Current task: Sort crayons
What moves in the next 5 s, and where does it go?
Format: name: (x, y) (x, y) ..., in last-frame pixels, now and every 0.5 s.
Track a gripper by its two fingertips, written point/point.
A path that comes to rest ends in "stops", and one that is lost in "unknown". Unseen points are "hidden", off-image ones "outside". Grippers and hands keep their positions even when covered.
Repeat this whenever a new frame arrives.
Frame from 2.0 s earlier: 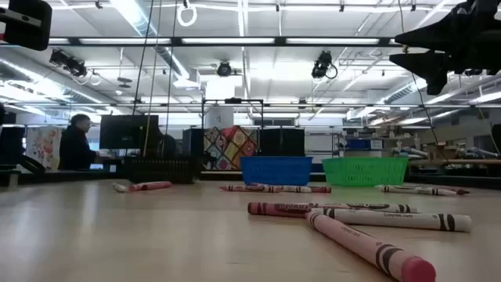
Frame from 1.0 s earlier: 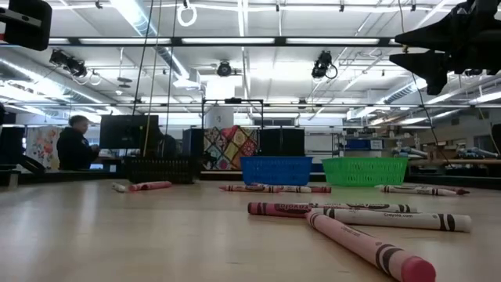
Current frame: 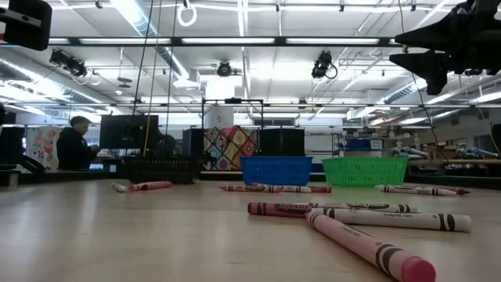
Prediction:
robot's left gripper: outside outside outside (61, 4)/outside (102, 42)/(95, 31) (107, 49)/(103, 39) (118, 61)/(118, 52) (125, 57)/(125, 57) (125, 58)/(125, 57) (125, 63)/(125, 61) (121, 73)/(122, 72)
robot's right gripper: (395, 41)/(389, 58) (395, 40)/(389, 58) (395, 40)/(389, 58) (394, 41)/(389, 58) (394, 31)/(391, 49) (394, 34)/(392, 43) (393, 39)/(393, 43) (393, 60)/(394, 62) (399, 87)/(400, 88) (384, 72)/(384, 74) (386, 75)/(385, 79)

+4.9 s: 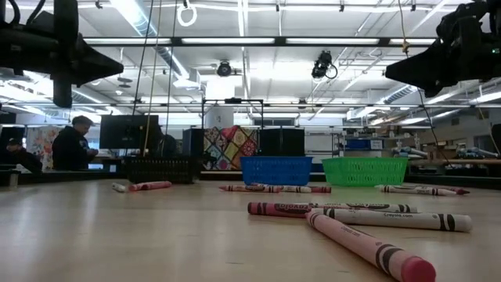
white crayon: (419, 190) (419, 190) (419, 190) (419, 190) (419, 190) (419, 190) (419, 190) (419, 190) (414, 184) (402, 169) (367, 138)
robot's left gripper: (123, 70)/(123, 68) (126, 52)/(126, 50) (117, 53)/(116, 51) (119, 59)/(118, 57) (115, 70)/(114, 68) (115, 71)/(114, 69) (115, 70)/(114, 68) (115, 70)/(114, 68) (115, 71)/(114, 69) (115, 76)/(114, 74) (123, 82)/(123, 81)
robot's right gripper: (387, 71)/(385, 75) (383, 108)/(382, 112) (368, 114)/(368, 117) (385, 128)/(387, 132) (390, 151)/(393, 156) (401, 172)/(405, 174) (401, 183)/(404, 184) (407, 195)/(410, 195) (408, 195)/(409, 195) (387, 167)/(388, 168) (358, 135)/(359, 136)

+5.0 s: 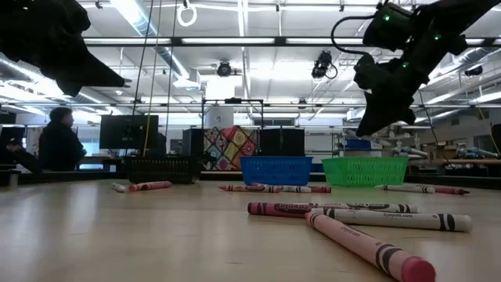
white crayon: (367, 138) (354, 146) hidden hidden hidden hidden hidden hidden hidden hidden hidden
robot's left gripper: (123, 82)/(123, 81) (126, 78)/(126, 77) (130, 83)/(130, 81) (130, 83)/(130, 82) (130, 84)/(130, 82) (129, 100)/(127, 94) (109, 112)/(101, 103) (85, 111)/(71, 101) (15, 161)/outside outside outside
robot's right gripper: (358, 135)/(359, 136) (352, 144)/(353, 144) (356, 157)/(357, 157) (355, 154)/(357, 153) (341, 134)/(344, 134) (326, 89)/(328, 91) (324, 80)/(325, 82) (324, 82)/(326, 84) stops

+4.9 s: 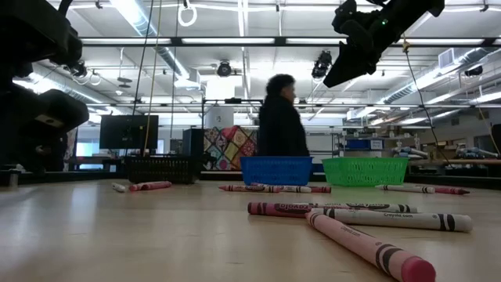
robot's left gripper: outside outside (17, 140)/outside outside outside outside outside outside outside outside outside

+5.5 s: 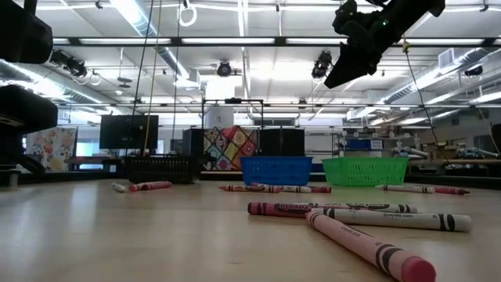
red crayon: hidden hidden hidden hidden hidden hidden hidden hidden hidden (41, 166) (97, 145)
robot's left gripper: outside outside outside outside outside outside outside outside outside outside (132, 141)/(132, 141)

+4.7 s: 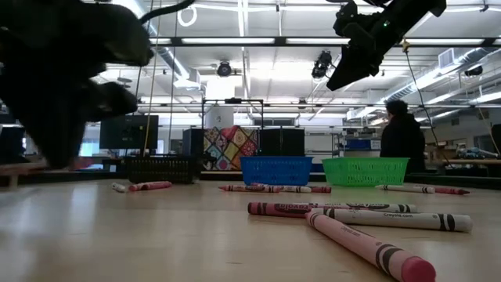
red crayon: (41, 166) (135, 132) (151, 136) hidden hidden hidden hidden hidden hidden hidden hidden
robot's left gripper: (66, 165)/(64, 165) (155, 129)/(155, 129) (168, 136)/(168, 136) (175, 141)/(175, 141) (173, 162)/(173, 162) (173, 162)/(172, 162) (173, 162)/(172, 162) (184, 158)/(182, 160) (192, 133)/(190, 133) (178, 126)/(174, 125) (163, 109)/(158, 108)
robot's right gripper: (328, 86)/(331, 88) (329, 86)/(331, 88) (328, 86)/(331, 88) (329, 87)/(331, 88) (328, 86)/(330, 88) (329, 87)/(331, 88) (329, 86)/(331, 87) (328, 85)/(330, 86) (298, 84)/(301, 89) (276, 112)/(281, 115) (260, 128)/(267, 132)

